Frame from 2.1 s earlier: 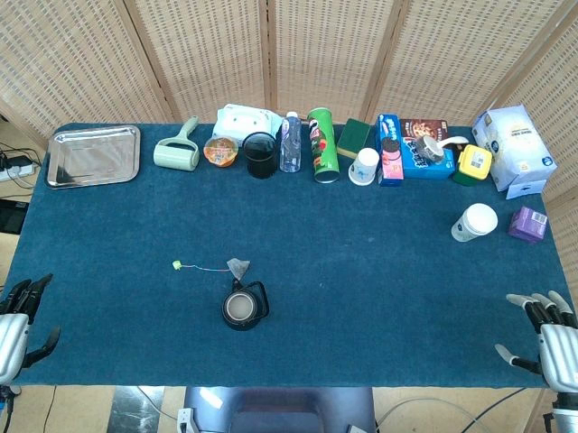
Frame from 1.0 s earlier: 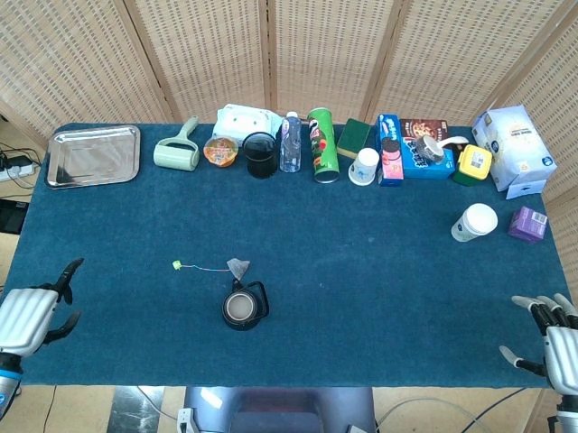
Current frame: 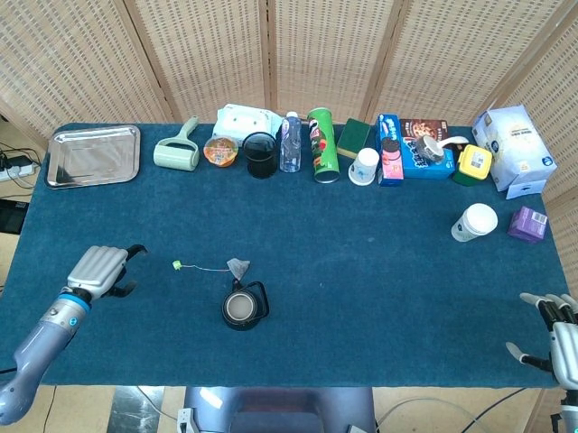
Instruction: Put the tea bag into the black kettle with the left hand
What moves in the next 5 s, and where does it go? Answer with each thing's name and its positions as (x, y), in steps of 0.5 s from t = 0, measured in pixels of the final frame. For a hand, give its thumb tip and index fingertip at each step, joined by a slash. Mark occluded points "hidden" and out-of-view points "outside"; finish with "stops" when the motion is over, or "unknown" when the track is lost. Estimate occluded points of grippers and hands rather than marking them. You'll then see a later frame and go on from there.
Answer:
left robot hand: (135, 283)/(146, 253) (144, 278)/(150, 262) (156, 274)/(161, 262) (168, 273)/(173, 261) (175, 271)/(179, 261) stops
right robot hand: (507, 344)/(521, 295) (510, 344)/(526, 296) (512, 344)/(528, 296) (516, 345)/(533, 299) (521, 348)/(540, 301) (522, 348)/(541, 303) (523, 348)/(542, 303) (524, 349)/(543, 303) stops

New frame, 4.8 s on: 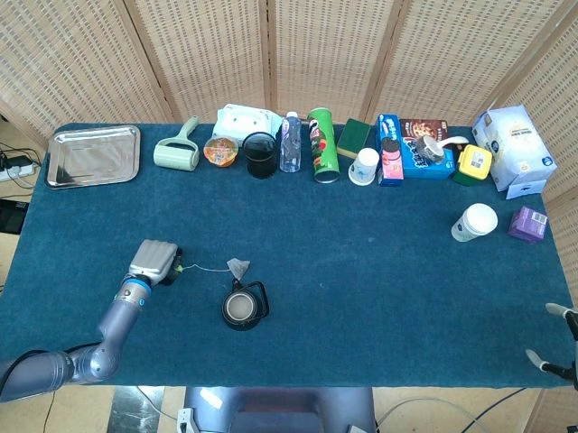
tea bag with string and tag: (238, 268) (238, 268) (238, 268) (232, 266) (203, 269) (207, 271) (211, 287) (229, 295) (243, 303) (238, 306) (236, 309)
left robot hand: (178, 272)/(178, 265) (179, 268)/(179, 262) (179, 262)/(178, 256) (174, 255)/(174, 250) (179, 249)/(180, 243) (181, 257)/(181, 251) (207, 268)/(209, 262) (217, 278)/(219, 272) (224, 286)/(226, 280) (224, 294)/(226, 288) (222, 300)/(224, 294)
right robot hand: (527, 351)/(546, 306) (526, 352)/(546, 307) (524, 351)/(544, 305) (518, 350)/(537, 303) (517, 353)/(536, 307) (516, 354)/(535, 309) (523, 357)/(544, 312) (526, 359)/(548, 314) (529, 361)/(551, 317) (531, 363)/(553, 318) (532, 364)/(555, 320)

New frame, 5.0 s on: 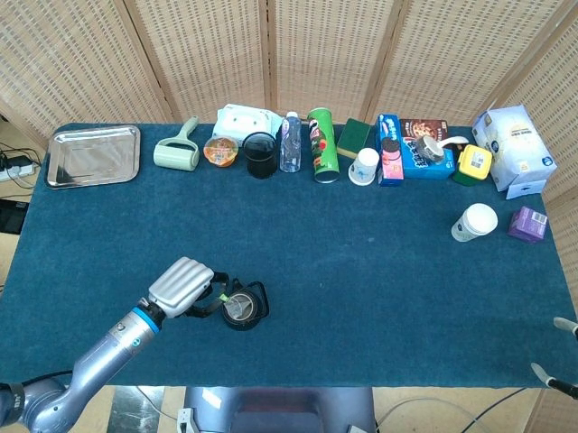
left robot hand: (222, 300)/(224, 294) (200, 298)/(202, 291) (183, 304)/(192, 285) (179, 313)/(202, 286) (186, 321)/(218, 298) (198, 327)/(228, 308) (208, 327)/(234, 309) (215, 324)/(239, 307) (215, 315)/(237, 296) (217, 319)/(242, 300) (221, 321)/(247, 303)
right robot hand: (532, 364)/(555, 320) (529, 364)/(551, 320) (528, 364)/(549, 319) (529, 364)/(550, 319) (532, 365)/(554, 320) (536, 367)/(559, 322) (538, 368)/(561, 324) (540, 369)/(563, 326) (540, 369)/(564, 326) (542, 370)/(565, 328) (543, 371)/(567, 330)

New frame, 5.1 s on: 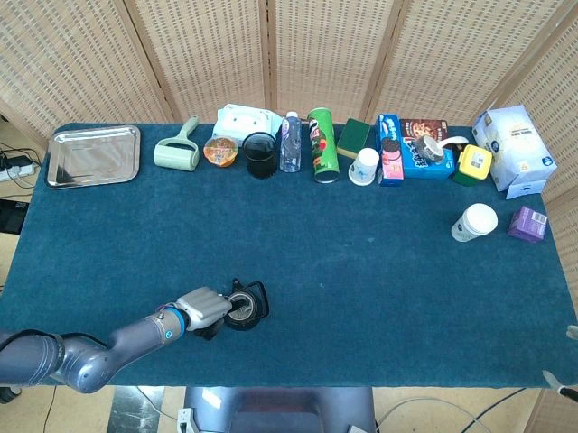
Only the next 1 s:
left robot hand: (222, 321)/(247, 303) (219, 318)/(243, 298) (179, 312)/(208, 278)
right robot hand: (544, 372)/(567, 330) (542, 370)/(565, 327) (531, 359)/(551, 314)

